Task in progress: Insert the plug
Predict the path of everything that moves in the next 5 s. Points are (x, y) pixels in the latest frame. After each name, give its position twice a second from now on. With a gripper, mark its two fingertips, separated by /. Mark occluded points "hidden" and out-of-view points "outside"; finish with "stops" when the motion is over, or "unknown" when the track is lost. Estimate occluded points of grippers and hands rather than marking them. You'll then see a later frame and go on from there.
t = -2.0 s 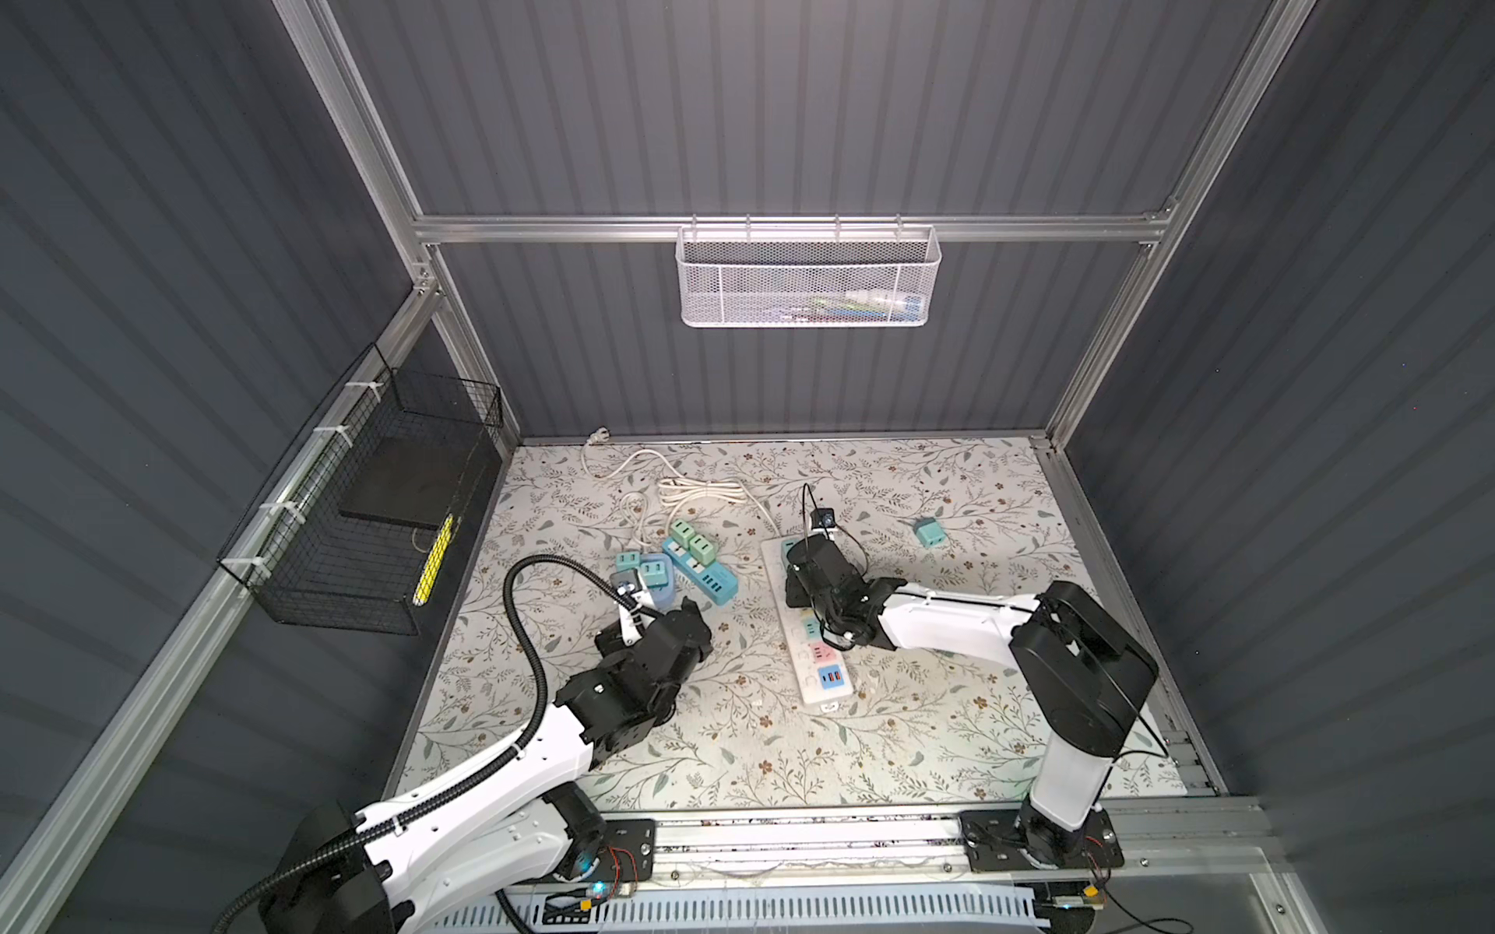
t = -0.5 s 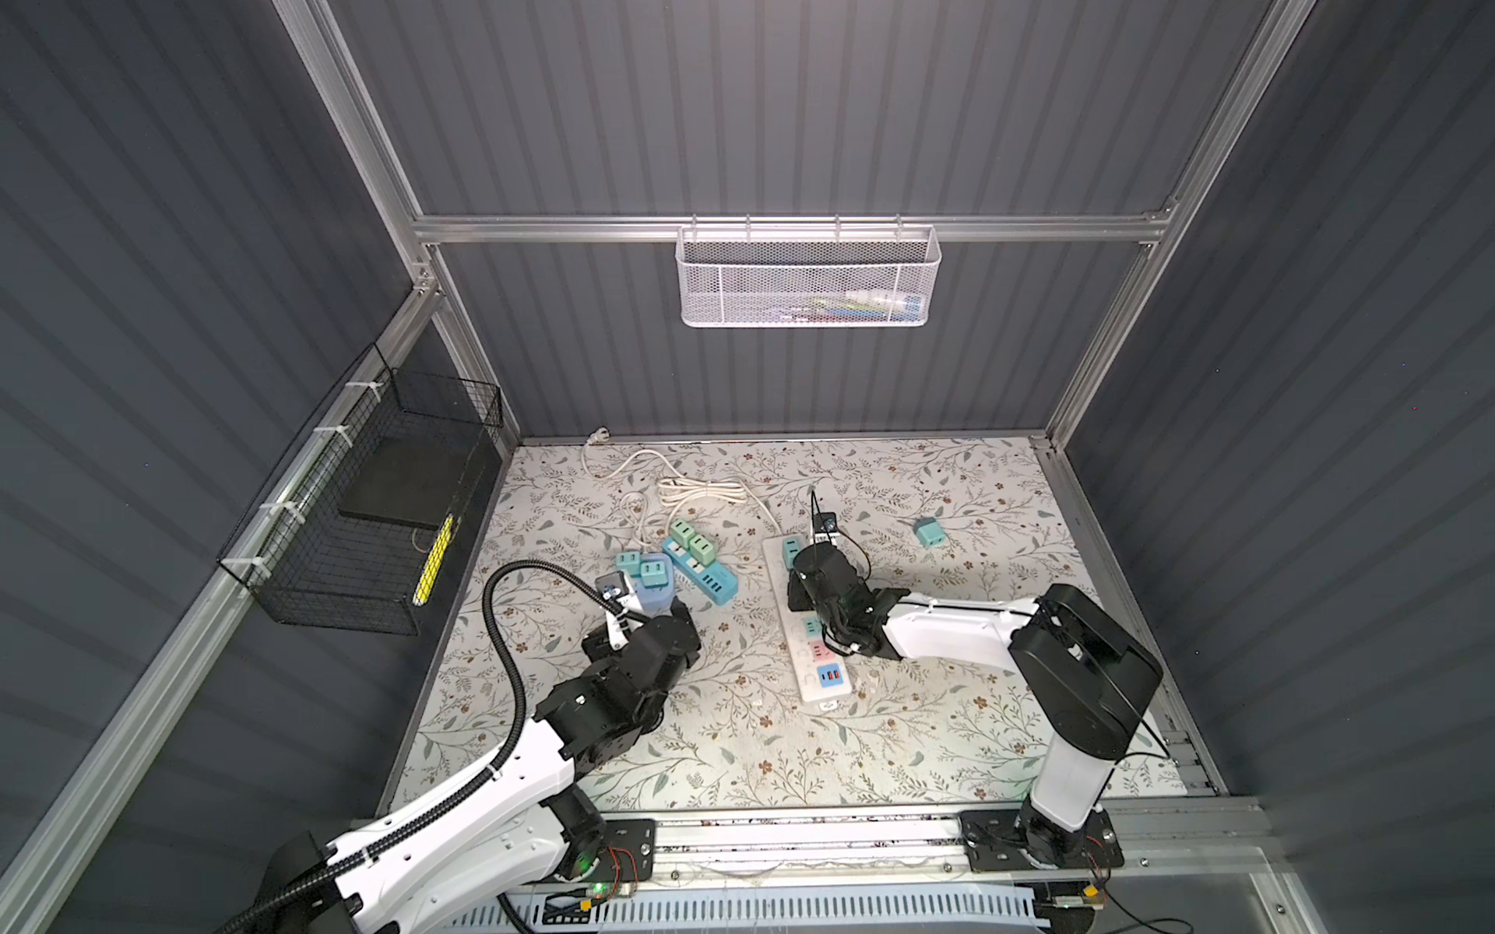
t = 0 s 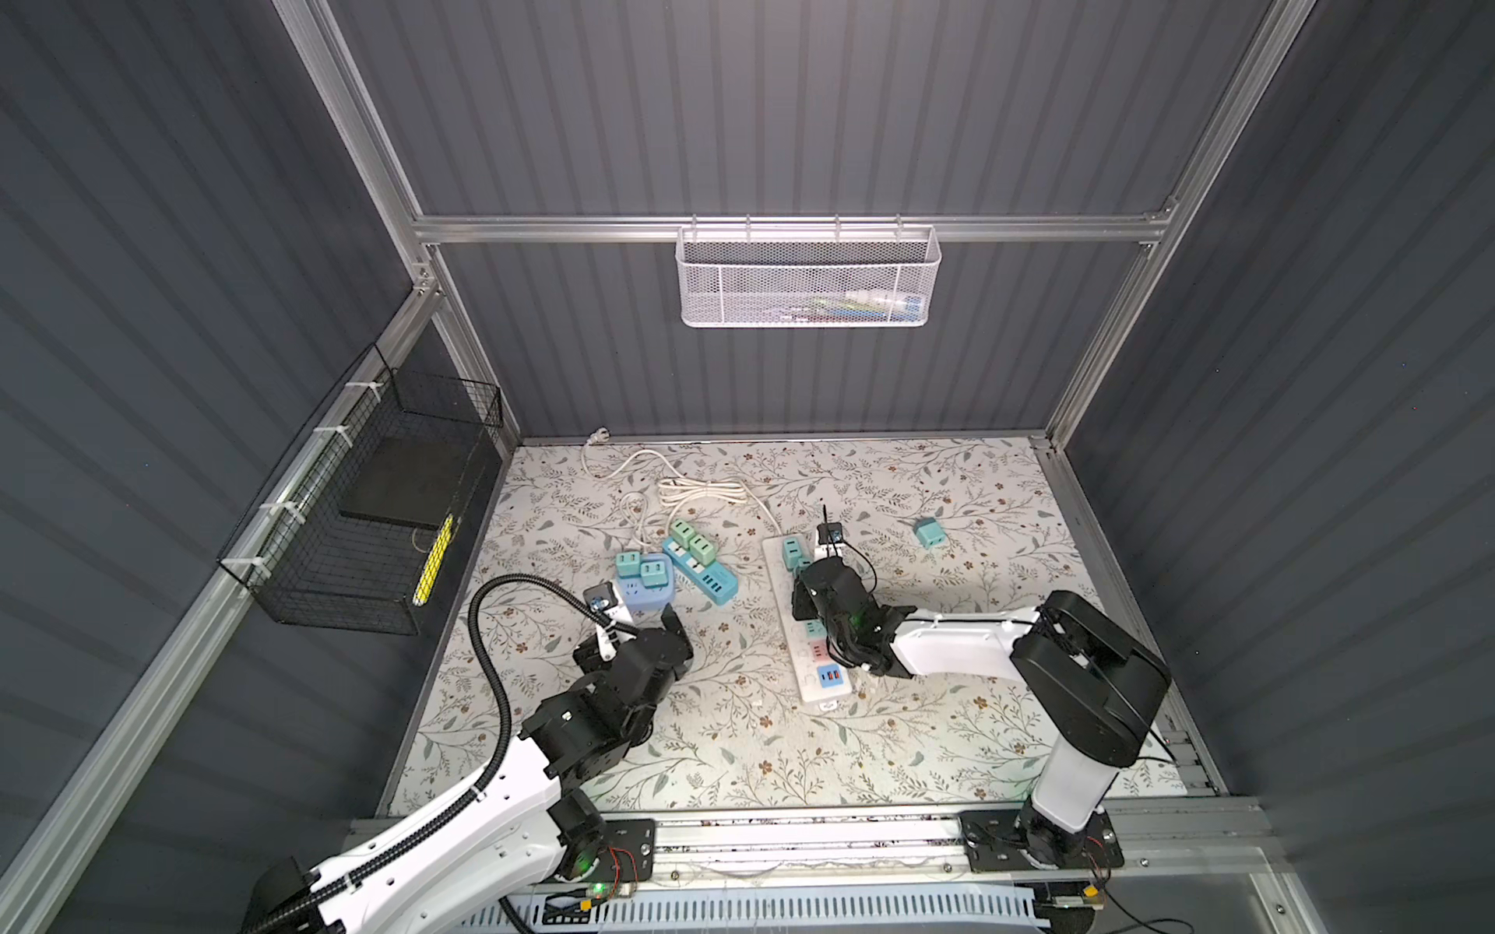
robot's right gripper: (798, 571)/(813, 569) (797, 567)/(812, 565) (795, 570)/(810, 568) (794, 574)/(809, 571) (788, 571)/(803, 567) (786, 573)/(807, 569) (782, 540)/(817, 533) (791, 565)/(824, 559) (793, 548)/(829, 543) (800, 560)/(834, 555) (904, 571)/(952, 583)

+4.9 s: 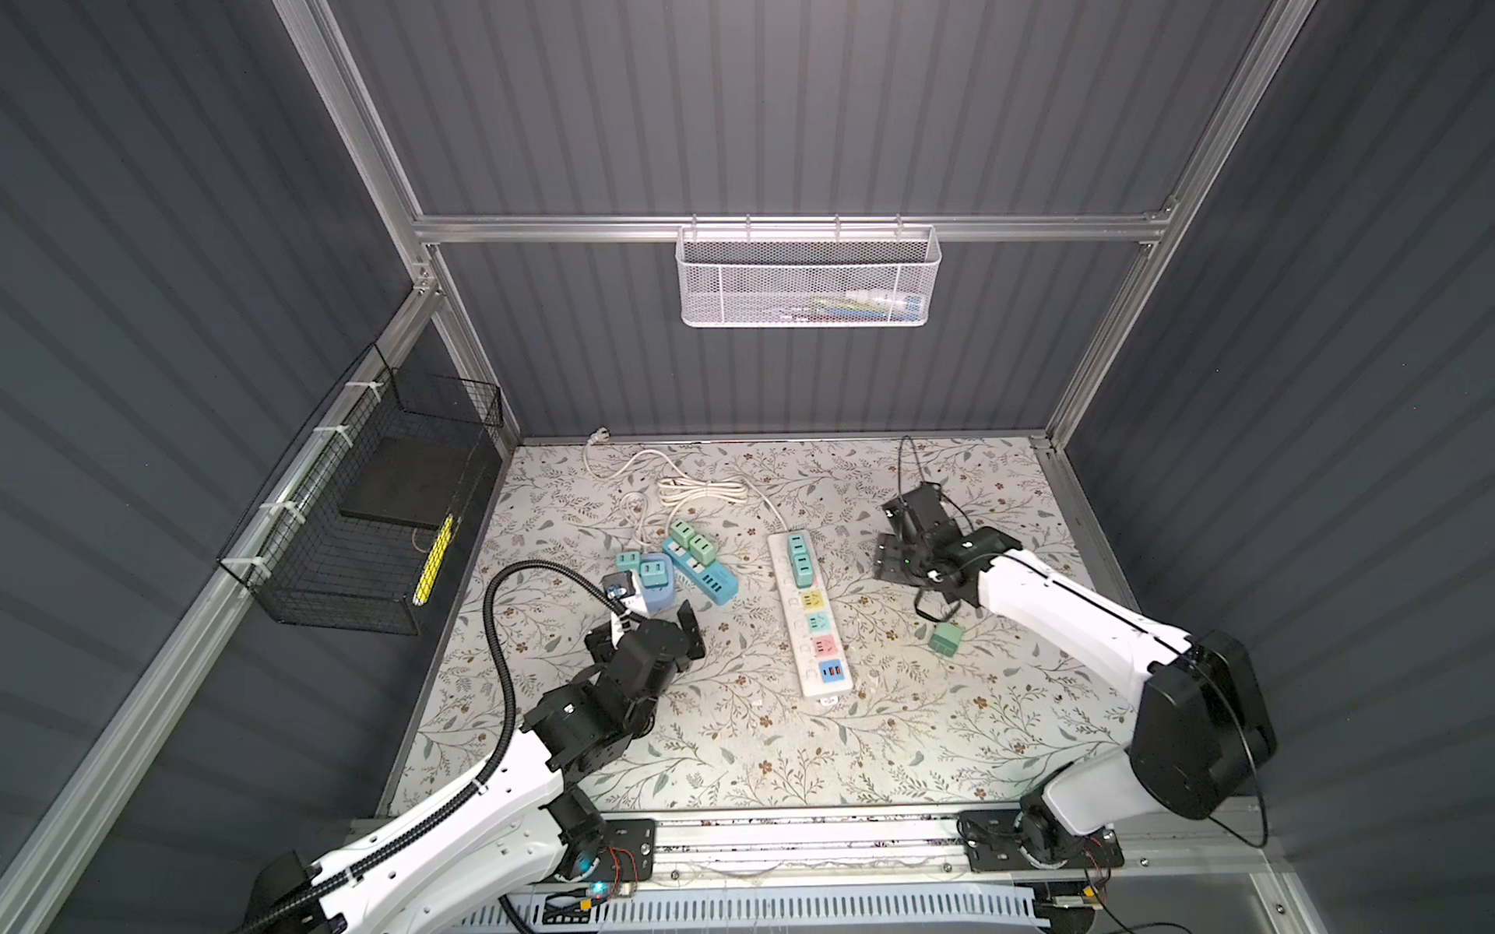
green plug adapter: (946, 637) hidden hidden hidden hidden hidden hidden (736, 663) (736, 663) hidden hidden
robot's left gripper: (624, 619)/(688, 606) (641, 614)/(705, 604) (642, 613)/(705, 603) (639, 610)/(704, 602) (605, 615)/(670, 597) (590, 635)/(652, 610) (599, 633)/(660, 610) (599, 633)/(660, 610) (640, 619)/(695, 609) (696, 631)/(738, 638) (716, 666)/(747, 682)
robot's right gripper: (882, 557)/(928, 565) (935, 632)/(974, 649) (932, 634)/(955, 645) (925, 633)/(950, 643) (775, 617)/(801, 617) (734, 662)/(759, 658) (725, 673)/(764, 668) (706, 660)/(742, 663) (755, 596)/(813, 584) (831, 560)/(863, 560) (834, 566)/(856, 566)

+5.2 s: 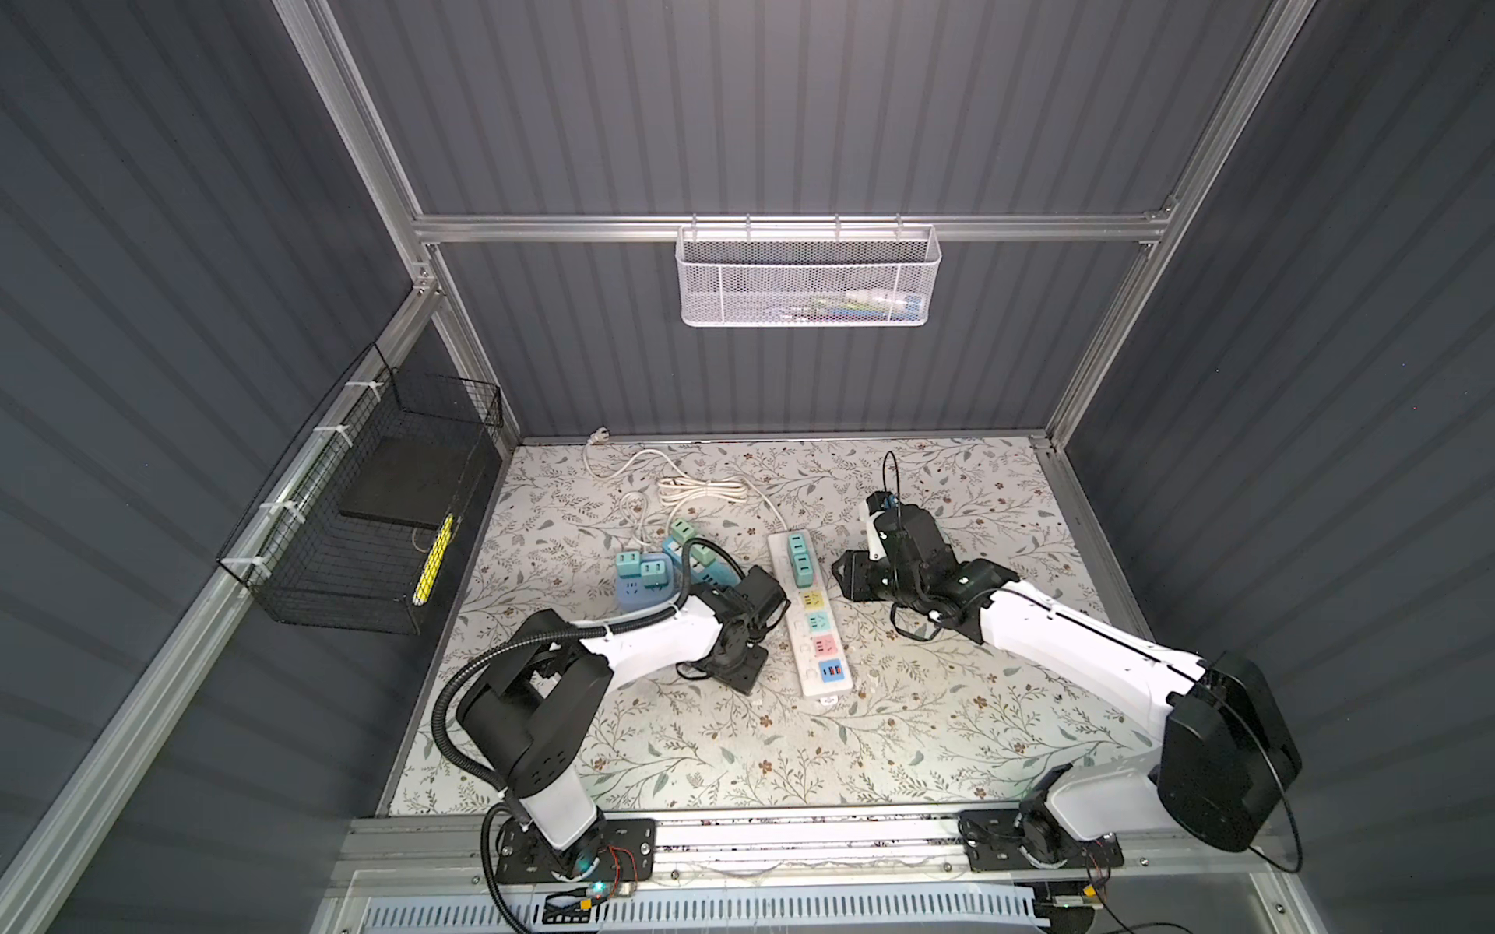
green plug adapter: hidden hidden (776, 600) hidden hidden hidden (817, 584) (813, 586) hidden hidden hidden
robot's left gripper: (721, 667)/(749, 682) (734, 648)/(756, 659) (763, 597)/(783, 612) (766, 594)/(787, 610) (759, 587)/(788, 607) (653, 602)/(702, 590) (634, 634)/(679, 608) (629, 636)/(675, 608) stops
robot's right gripper: (833, 568)/(856, 568) (831, 575)/(854, 575) (805, 588)/(825, 587) (773, 593)/(788, 591) (771, 594)/(781, 592) (795, 595)/(808, 592) (812, 587)/(827, 585) (810, 593)/(824, 590) stops

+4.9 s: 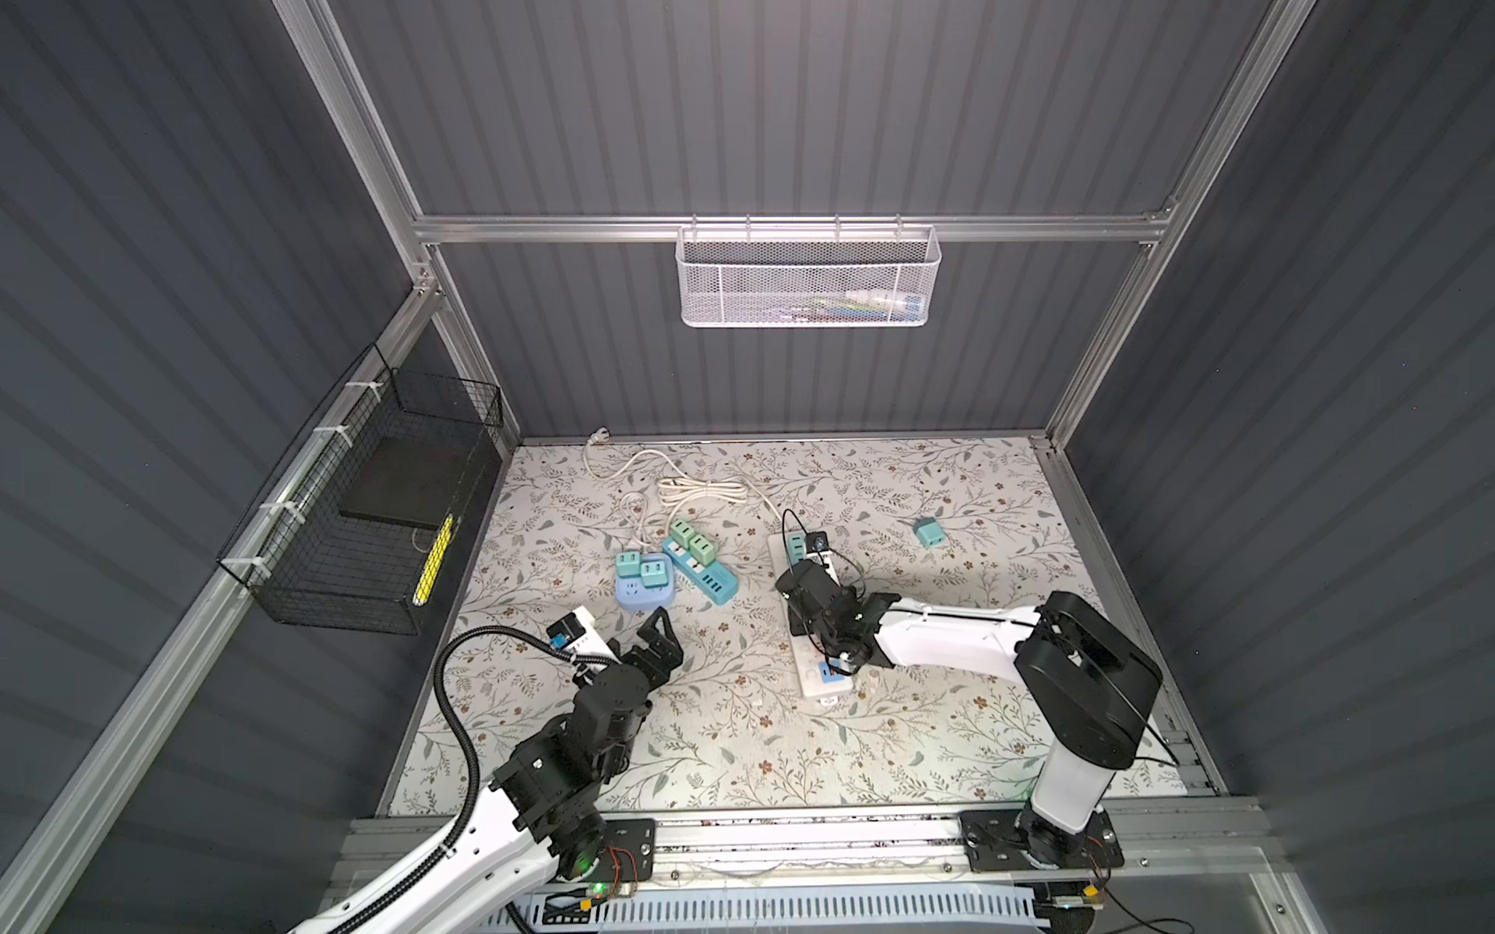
robot's left gripper: (619, 640)/(665, 612) (621, 642)/(669, 614) (626, 638)/(676, 612) (627, 638)/(677, 612) (630, 630)/(682, 605) (640, 617)/(695, 595) (643, 613)/(699, 591) (638, 611)/(694, 589) (604, 593)/(663, 566) (589, 614)/(634, 578) (590, 609)/(637, 573)
robot's right gripper: (802, 596)/(817, 594) (784, 602)/(819, 593) (805, 585)/(838, 579) (813, 585)/(847, 580) (901, 506)/(945, 515) (897, 524)/(937, 528) (909, 533)/(935, 535) (913, 541)/(934, 542) (859, 545)/(882, 539) (728, 683)/(746, 663) (723, 708)/(748, 676)

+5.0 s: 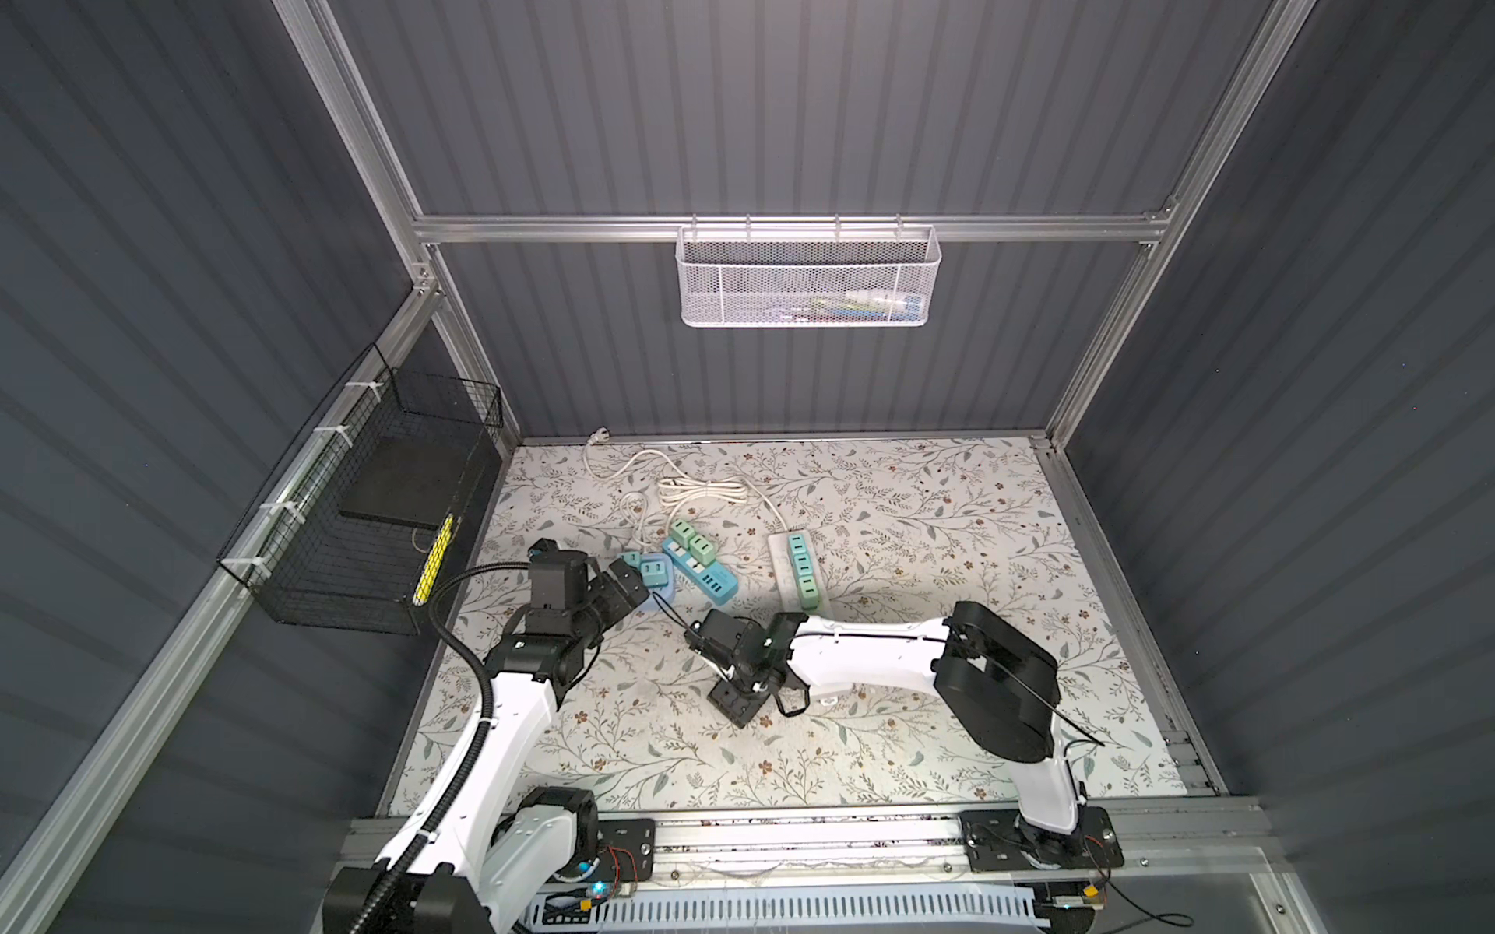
teal plug adapter: hidden (731, 677) (731, 677) (731, 677) hidden hidden (759, 616) (785, 598) (794, 601) (802, 604) (811, 619)
robot's left gripper: (591, 609)/(637, 573) (601, 610)/(646, 575) (676, 607)/(717, 600) (708, 655)/(748, 673) (713, 668)/(745, 684) (715, 679)/(738, 689) (743, 623)/(766, 634) (772, 593)/(794, 610) (773, 593)/(795, 610) (711, 584)/(767, 602) (621, 646)/(678, 619)
robot's right gripper: (725, 709)/(750, 676) (753, 669)/(780, 641) (764, 587)/(818, 561) (812, 564)/(846, 560) (808, 564)/(840, 563) (806, 568)/(838, 566) (812, 568)/(840, 568) (796, 578)/(819, 574) (776, 597)/(788, 594) (795, 576)/(808, 572) (804, 615)/(819, 610)

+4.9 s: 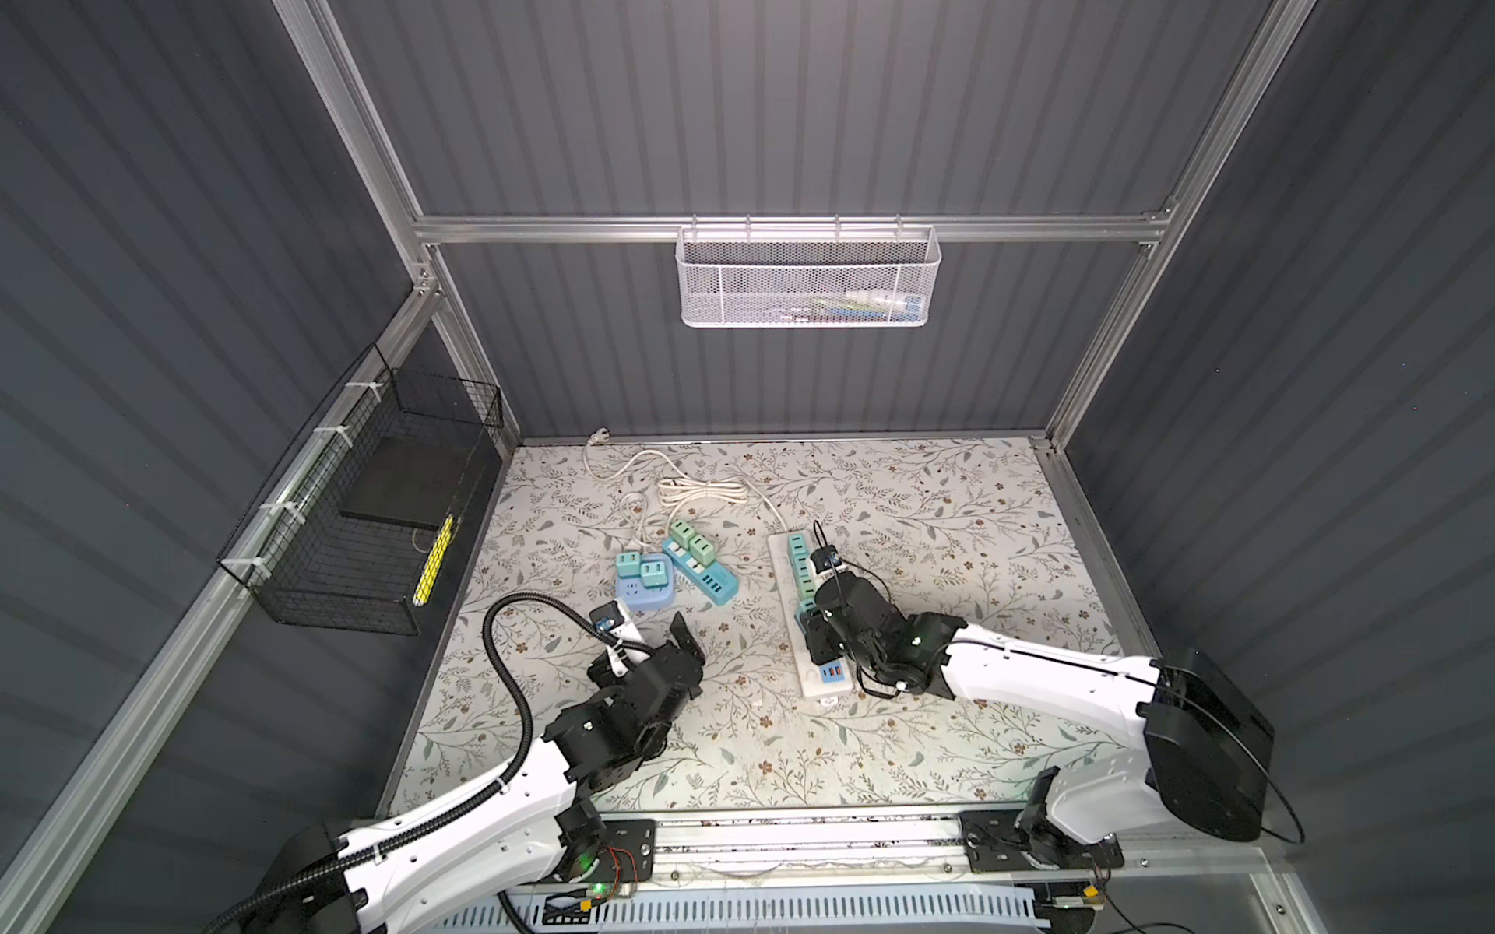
white power strip: (811, 614) (811, 614) (811, 614) (811, 614) (811, 614) (812, 609) (825, 592) stops
teal plug adapter: (804, 572) (804, 572) (804, 572) (804, 572) (804, 572) (805, 566) (818, 552) stops
green plug adapter: (808, 593) (808, 593) (808, 593) (808, 593) hidden hidden hidden (832, 567) stops
teal plug adapter: (811, 619) hidden hidden hidden hidden hidden hidden (839, 586) stops
robot's left gripper: (622, 642)/(680, 616) (621, 648)/(678, 620) (622, 650)/(679, 623) (623, 651)/(681, 625) (623, 650)/(679, 623) (622, 651)/(679, 625) (622, 648)/(680, 621) (621, 641)/(680, 615) (606, 624)/(664, 596) (591, 600)/(636, 566) (596, 570)/(617, 533)
robot's right gripper: (803, 617)/(818, 612) (809, 613)/(825, 610) (814, 612)/(829, 609) (811, 613)/(827, 610) (809, 615)/(824, 613) (808, 616)/(824, 614) (830, 587)/(846, 584) (832, 585)/(862, 578) (836, 575)/(864, 570) (835, 565)/(874, 558) (847, 561)/(892, 552)

